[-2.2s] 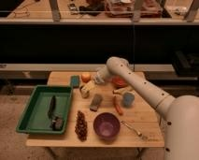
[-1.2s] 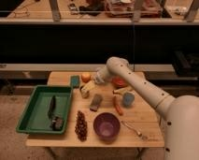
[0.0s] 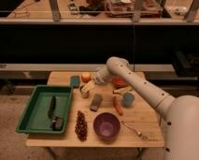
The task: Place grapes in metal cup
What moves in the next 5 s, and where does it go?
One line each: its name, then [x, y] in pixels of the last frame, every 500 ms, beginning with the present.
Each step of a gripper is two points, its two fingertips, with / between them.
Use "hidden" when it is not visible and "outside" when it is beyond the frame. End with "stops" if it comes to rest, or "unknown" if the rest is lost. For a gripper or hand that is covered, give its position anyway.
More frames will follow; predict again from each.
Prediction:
robot's right gripper: [94, 83]/[83, 92] [98, 82]/[86, 90] [111, 81]/[98, 89] [110, 81]/[98, 89] [110, 81]/[97, 89] [109, 92]/[95, 105] [98, 101]/[84, 119] [82, 104]/[69, 123] [82, 106]/[69, 123] [89, 108]/[73, 124] [91, 111]/[75, 126]

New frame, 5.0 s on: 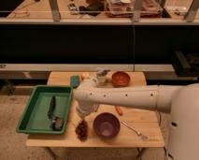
bunch of red grapes: [81, 126] [81, 126] [81, 126] [81, 126] [79, 122] [76, 114] [75, 107] [75, 101] [76, 93] [79, 90] [82, 87]
robot's right gripper: [91, 111]/[75, 126] [89, 116]/[74, 129] [88, 120]/[73, 132] [84, 125]/[78, 130] [78, 126]/[77, 127] [73, 116]/[72, 117] [75, 107]/[74, 108] [76, 104]/[75, 105] [76, 94]/[75, 95] [80, 91]/[79, 92] [82, 88]/[81, 89]

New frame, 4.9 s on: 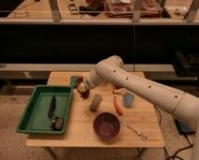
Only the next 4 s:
bunch of red grapes: [81, 87] [82, 84] [83, 84] [84, 83] [85, 83] [85, 83] stops
robot's right gripper: [82, 89]/[81, 89] [82, 86]/[81, 87] [83, 83]/[82, 83] [84, 83]/[83, 83] [85, 83]/[84, 84] [85, 85]/[84, 85] [85, 85]/[84, 86] [87, 85]/[82, 88] [90, 82]/[77, 91]

